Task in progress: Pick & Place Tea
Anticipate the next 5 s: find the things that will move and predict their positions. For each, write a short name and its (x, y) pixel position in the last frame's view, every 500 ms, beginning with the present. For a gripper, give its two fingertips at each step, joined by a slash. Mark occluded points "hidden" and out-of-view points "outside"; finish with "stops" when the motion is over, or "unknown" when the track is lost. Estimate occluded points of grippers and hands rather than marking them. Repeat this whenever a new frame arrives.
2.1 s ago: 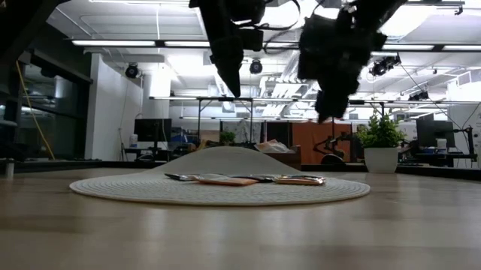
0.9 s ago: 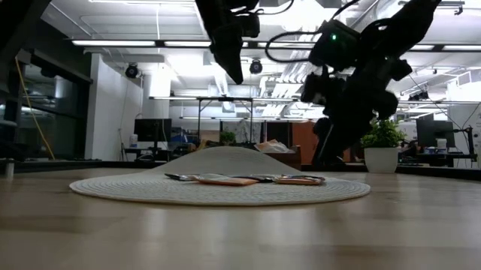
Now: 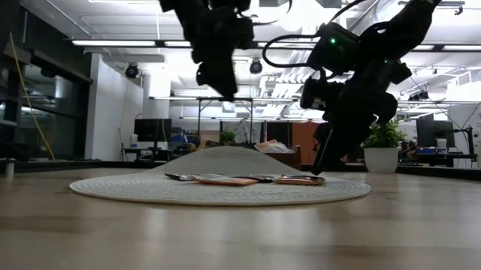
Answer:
yellow and red tea packet: (299, 180) (299, 180) (299, 180) (301, 179) (304, 177) (307, 177) (307, 177) (307, 177) (308, 176) (308, 174) (309, 170)
black foil tea packet: (188, 177) (188, 177) (188, 177) (188, 177) (188, 177) (189, 177) (189, 177) (189, 177) (185, 178) (180, 179) (176, 179)
round white woven placemat: (220, 182) (220, 182) (220, 182) (220, 182) (221, 182) (222, 182) (222, 182) (222, 182) (219, 184) (215, 187) (212, 188)
robot's left gripper: (232, 101)/(235, 94) (251, 110)/(262, 99) (269, 143)/(282, 137) (286, 151)/(302, 147) (286, 182)/(300, 182) (285, 191)/(299, 190) stops
robot's right gripper: (319, 170)/(312, 175) (317, 170)/(312, 174) (307, 156)/(304, 159) (319, 155)/(316, 157) (320, 154)/(316, 157) (322, 147)/(319, 157) (314, 146)/(327, 161) (312, 158)/(330, 172) (307, 166)/(327, 181) (289, 161)/(307, 177) (302, 172)/(302, 172)

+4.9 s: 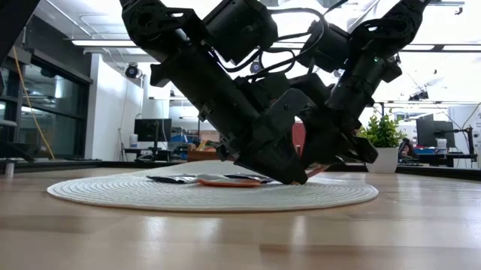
yellow and red tea packet: (308, 173) (313, 158) (318, 142) (325, 124) (315, 72) (311, 53) (312, 50) (307, 54) (277, 61) (233, 77) (211, 108)
robot's left gripper: (284, 192)/(297, 192) (284, 186)/(297, 185) (285, 179)/(298, 177) (280, 127)/(293, 120) (287, 80)/(296, 68) (304, 43)/(310, 26) (304, 42)/(307, 36) (299, 42)/(299, 42) (278, 54)/(278, 54) (224, 66)/(224, 66) (206, 105)/(206, 105)
robot's right gripper: (300, 171)/(303, 173) (303, 160)/(303, 160) (312, 131)/(312, 131) (322, 114)/(322, 114) (316, 67)/(316, 67) (313, 45)/(313, 45) (311, 42)/(311, 42) (310, 35)/(310, 36) (322, 27)/(321, 48) (355, 19)/(352, 43) (366, 4)/(361, 31)

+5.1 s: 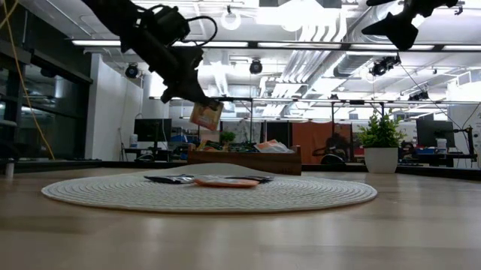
yellow and red tea packet: (207, 114) (208, 134) (210, 149) stops
robot's left gripper: (207, 104)/(207, 104) (209, 123)/(209, 123) (209, 140)/(209, 140) (212, 139)/(213, 139) (209, 139)/(214, 134) (206, 108)/(212, 103) (191, 85)/(198, 78) (165, 89)/(173, 80) (140, 94)/(146, 81) (148, 106)/(154, 86) (152, 128)/(160, 110)
robot's right gripper: (366, 4)/(361, 31) (365, 3)/(361, 31) (365, 3)/(361, 31) (365, 3)/(361, 31) (365, 3)/(361, 31) (366, 3)/(361, 31) (364, 8)/(358, 36) (362, 17)/(353, 46) (339, 27)/(327, 48) (307, 71)/(299, 92) (274, 86)/(273, 97)

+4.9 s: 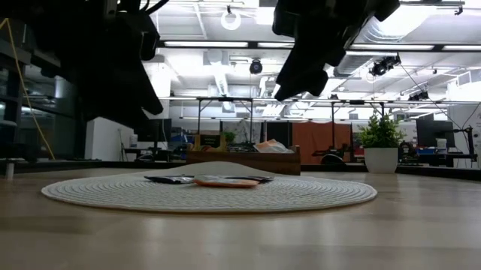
white and orange tea packet: (226, 181) (226, 181) (226, 181) (226, 181) (226, 181) (224, 181) (218, 176) stops
black foil tea packet: (174, 179) (174, 179) (174, 179) (174, 179) (174, 179) (174, 179) (172, 179) (171, 179) (171, 176) (155, 179) (87, 186)
robot's left gripper: (152, 128)/(159, 111) (152, 129)/(160, 111) (159, 137)/(168, 120) (169, 153)/(186, 130) (178, 156)/(196, 134) (177, 156)/(195, 135) (172, 158)/(191, 135) (160, 172)/(183, 153) (170, 172)/(192, 154) (181, 184)/(204, 166) (204, 179)/(217, 168)
robot's right gripper: (278, 85)/(276, 100) (262, 85)/(262, 86) (259, 124)/(259, 124) (253, 145)/(253, 145) (250, 148)/(250, 148) (249, 177)/(249, 177) (249, 191)/(249, 191) (247, 190)/(247, 190) (246, 189)/(246, 189) stops

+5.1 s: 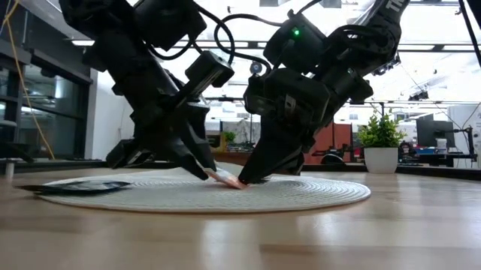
white and orange tea packet: (220, 175) (222, 173) (225, 170) (229, 128) (236, 80) (247, 51) (243, 56) stops
robot's left gripper: (205, 178)/(211, 173) (209, 174)/(209, 174) (209, 172)/(209, 172) (200, 142)/(200, 142) (219, 79)/(219, 79) (230, 58)/(230, 58) (226, 60)/(226, 60) stops
robot's right gripper: (244, 187)/(244, 187) (241, 183)/(241, 183) (235, 150)/(236, 158) (255, 73)/(252, 95) (268, 30)/(264, 54) (260, 17)/(256, 41) (252, 10)/(248, 32) (244, 26)/(241, 47) (238, 27)/(236, 45) (232, 32)/(231, 47) (231, 37)/(231, 37)

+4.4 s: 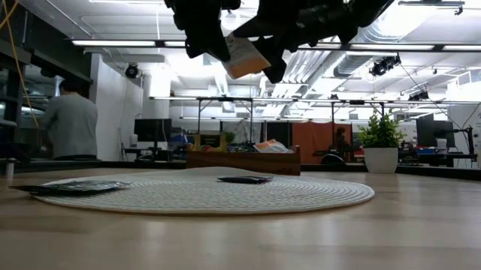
white and orange tea packet: (244, 56) (244, 57) (244, 57) (244, 58) (262, 83) (280, 109) (280, 133) (277, 141) (276, 145) (274, 148) (274, 151)
robot's left gripper: (227, 61)/(227, 61) (226, 61)/(226, 61) (226, 63)/(226, 63) (225, 68)/(226, 59) (216, 76)/(222, 67) (209, 80)/(219, 75) (207, 80)/(219, 75) (207, 80)/(219, 75) (206, 80)/(219, 76) stops
robot's right gripper: (234, 32)/(232, 48) (231, 35)/(230, 40) (231, 38)/(231, 38) (231, 37)/(231, 37) (238, 53)/(238, 53) (271, 95)/(271, 95) (273, 119)/(273, 119) (268, 126)/(268, 126) (268, 129)/(268, 129) (262, 143)/(262, 143) (267, 142)/(267, 142)

